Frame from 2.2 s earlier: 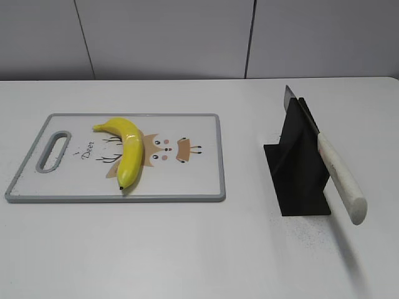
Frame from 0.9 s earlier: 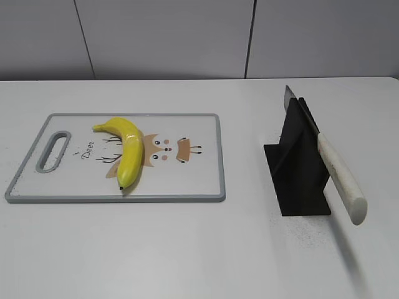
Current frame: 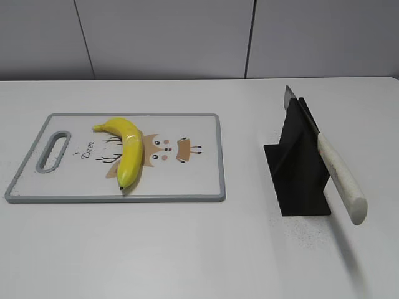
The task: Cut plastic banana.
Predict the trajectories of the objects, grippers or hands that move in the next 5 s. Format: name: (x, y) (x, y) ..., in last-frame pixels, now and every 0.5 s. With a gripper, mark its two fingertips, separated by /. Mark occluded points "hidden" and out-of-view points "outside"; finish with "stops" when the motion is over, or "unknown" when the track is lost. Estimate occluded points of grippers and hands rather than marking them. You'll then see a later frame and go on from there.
kitchen knife with white handle: (326, 153) (326, 153) (326, 153) (326, 153) (326, 153) (327, 153) (332, 150) (340, 125) (334, 78) (307, 59) (274, 45)
robot's right gripper: outside outside (381, 158)/outside (342, 183)/(384, 179) (320, 194)/(357, 191) (334, 200)/(348, 200) (338, 196)/(351, 195) (348, 179)/(363, 179) (344, 120)/(358, 119) (349, 105)/(358, 99) (323, 73)/(329, 66)

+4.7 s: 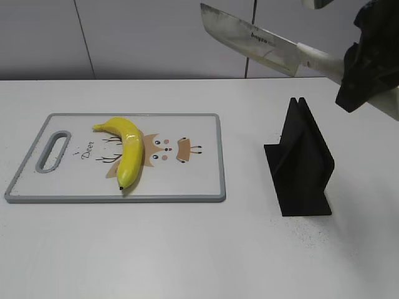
kitchen knife with white handle: (297, 59) (261, 37) (205, 36) (154, 58) (141, 76) (146, 89) (148, 96) (150, 101) (154, 110) (166, 136) (162, 130)
robot's left gripper: outside outside outside outside (45, 40)/(41, 71) (68, 78)/(62, 102) (79, 92)/(79, 94) (87, 101)/(87, 101) (98, 113)/(98, 113) (115, 150)/(114, 151) (111, 154)/(111, 154)
robot's right gripper: (347, 102)/(355, 95) (307, 64)/(313, 57) (266, 65)/(268, 58) (225, 85)/(225, 78) (211, 101)/(210, 94) (209, 106)/(208, 99) (208, 108)/(207, 102) (216, 106)/(216, 99) (219, 117)/(219, 110) (224, 153)/(223, 147) (222, 140)/(221, 134)

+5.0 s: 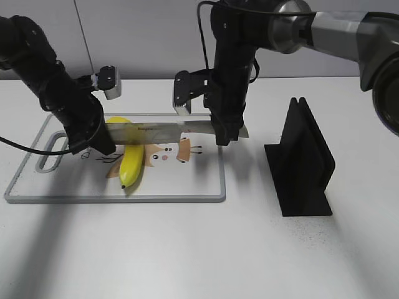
kitchen knife with white handle: (162, 132) (160, 111) (165, 99) (170, 51) (194, 9) (248, 0) (292, 23) (324, 65) (355, 106) (356, 121) (346, 127)
robot's left gripper: (111, 154)/(111, 154) (105, 130)/(105, 131) (122, 85)/(123, 113) (82, 31)/(102, 49) outside/(25, 49) outside outside outside stops
robot's right gripper: (222, 141)/(221, 135) (221, 114)/(221, 108) (223, 112)/(223, 105) (225, 83)/(226, 76) (233, 25)/(238, 18) outside (311, 44)/(324, 42) (364, 126)/(379, 125) (383, 171)/(398, 170) (366, 175)/(380, 175) (353, 182)/(366, 181)

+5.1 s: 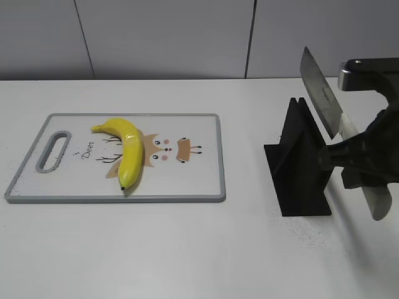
kitchen knife with white handle: (344, 129) (335, 137) (329, 144) (327, 150) (326, 153) stops
robot's right gripper: (351, 178)/(365, 178) (338, 179)/(351, 179) (333, 191)/(346, 190) (316, 193)/(364, 192) (316, 130)/(369, 123) (370, 122)/outside outside outside outside stops

